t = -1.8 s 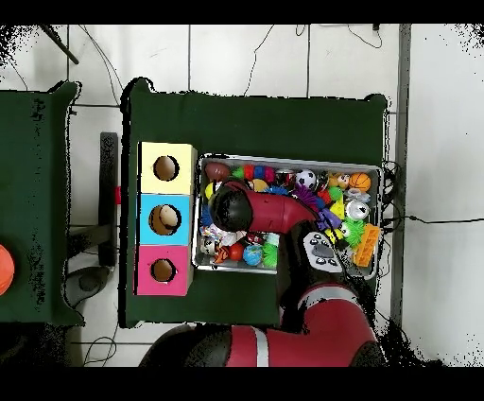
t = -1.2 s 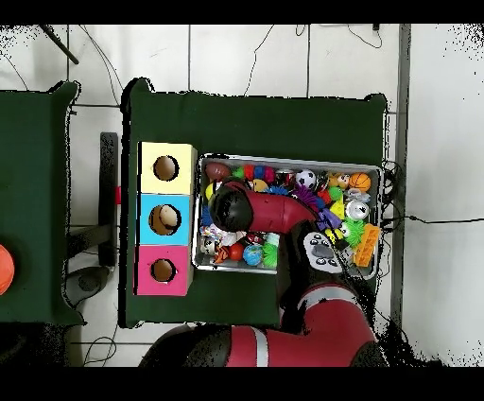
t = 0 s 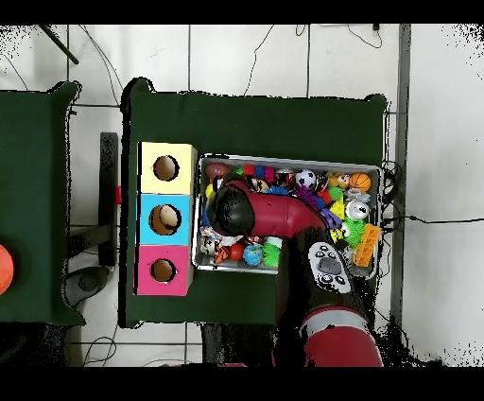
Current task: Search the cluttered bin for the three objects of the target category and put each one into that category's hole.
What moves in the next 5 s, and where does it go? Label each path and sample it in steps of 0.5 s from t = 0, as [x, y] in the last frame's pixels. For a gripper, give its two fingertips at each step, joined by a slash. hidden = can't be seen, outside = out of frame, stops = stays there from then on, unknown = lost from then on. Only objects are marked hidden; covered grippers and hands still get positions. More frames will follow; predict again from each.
crumpled blue and white paper: hidden hidden [236, 200] [236, 200] [236, 200] [236, 200] [236, 200] [236, 200] [233, 190] [225, 189] [215, 191]
gripper: [232, 174]/[246, 173] [233, 186]/[247, 186] [232, 197]/[246, 196] [229, 202]/[242, 201] [227, 201]/[240, 201] [227, 201]/[241, 201] [232, 199]/[238, 198] [232, 198]/[239, 198] [231, 195]/[238, 195] [224, 196]/[232, 196] [212, 199]/[220, 200]

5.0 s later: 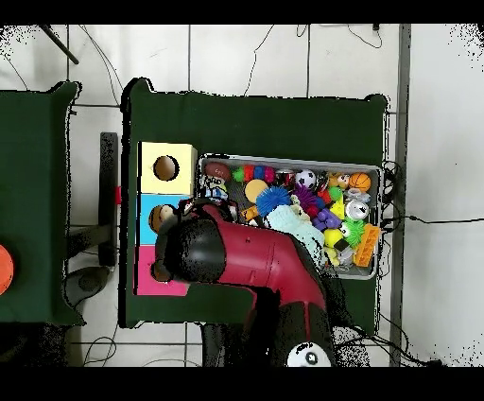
crumpled blue and white paper: [215, 191] [192, 200] [178, 215] [173, 221] [175, 219] [170, 221] [166, 223] [166, 224] stops
gripper: [212, 199]/[220, 200] [188, 209]/[197, 209] [170, 227]/[179, 228] [170, 234]/[178, 235] [174, 225]/[183, 226] [167, 229]/[175, 231] [161, 233]/[169, 234] [162, 232]/[173, 235] [161, 233]/[178, 236] [161, 233]/[177, 236] [166, 236]/[173, 237]

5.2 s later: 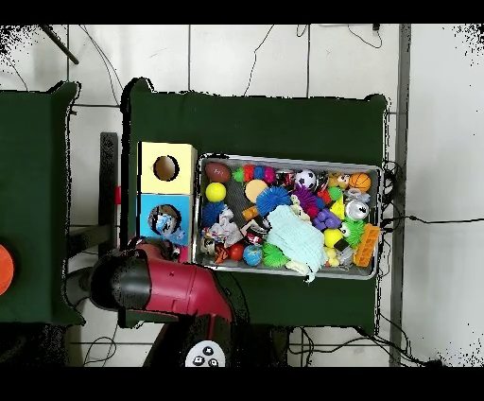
gripper: [169, 238]/[169, 238] [163, 244]/[163, 244] [159, 247]/[159, 247] [160, 237]/[160, 237] [160, 233]/[160, 233] [171, 222]/[171, 222] [182, 217]/[182, 217] [180, 213]/[180, 213] [170, 213]/[170, 213] [170, 213]/[170, 213] [178, 212]/[178, 212]

